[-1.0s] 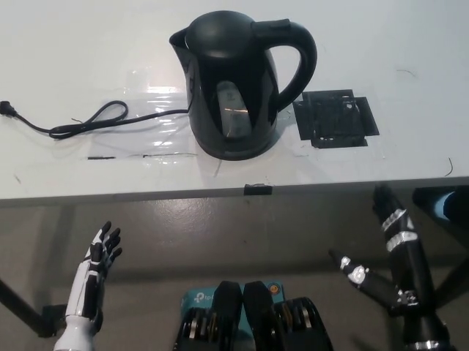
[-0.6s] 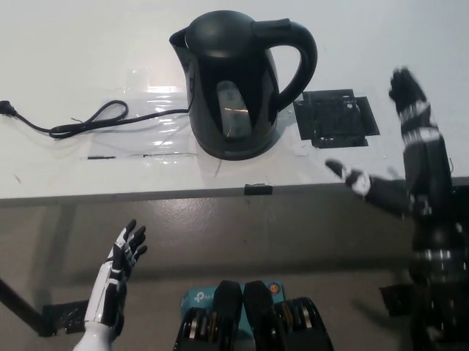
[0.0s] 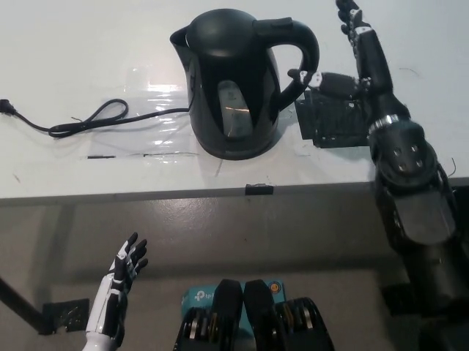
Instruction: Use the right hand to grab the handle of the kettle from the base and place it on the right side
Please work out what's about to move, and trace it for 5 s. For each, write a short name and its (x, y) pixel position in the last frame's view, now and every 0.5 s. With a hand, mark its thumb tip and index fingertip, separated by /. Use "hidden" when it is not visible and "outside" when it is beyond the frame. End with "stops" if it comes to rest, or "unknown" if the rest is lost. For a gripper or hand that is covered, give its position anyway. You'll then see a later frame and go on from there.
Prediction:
black electric kettle: (237, 83) (237, 83) (237, 83) (235, 79) (238, 70) (264, 35) (325, 11) (361, 44) (346, 65) (340, 72) (340, 72)
left hand: (119, 258)/(135, 234) (118, 260)/(134, 235) (118, 260)/(133, 235) (118, 259)/(133, 234) (118, 255)/(134, 231) (119, 254)/(134, 229) (118, 254)/(134, 230) (117, 257)/(132, 233) (116, 258)/(131, 233) (111, 255)/(128, 230) (105, 257)/(121, 230)
right hand: (289, 73)/(344, 0) (286, 63)/(336, 0) (285, 59)/(332, 0) (286, 48)/(314, 12) (290, 36)/(308, 11) (317, 5)/(332, 0) (387, 2)/(405, 0) (420, 15)/(440, 3) (397, 49)/(433, 15) (383, 64)/(436, 16) (381, 45)/(462, 0)

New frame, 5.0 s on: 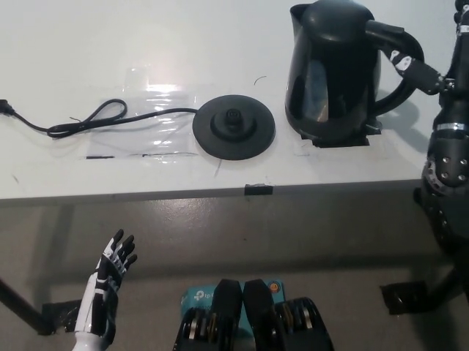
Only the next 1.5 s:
left hand: (105, 257)/(121, 230) (106, 243)/(123, 217) (111, 215)/(128, 189) (112, 259)/(128, 234)
right hand: (381, 45)/(462, 0) (419, 46)/(468, 11) (412, 192)/(468, 139) (348, 285)/(398, 215)

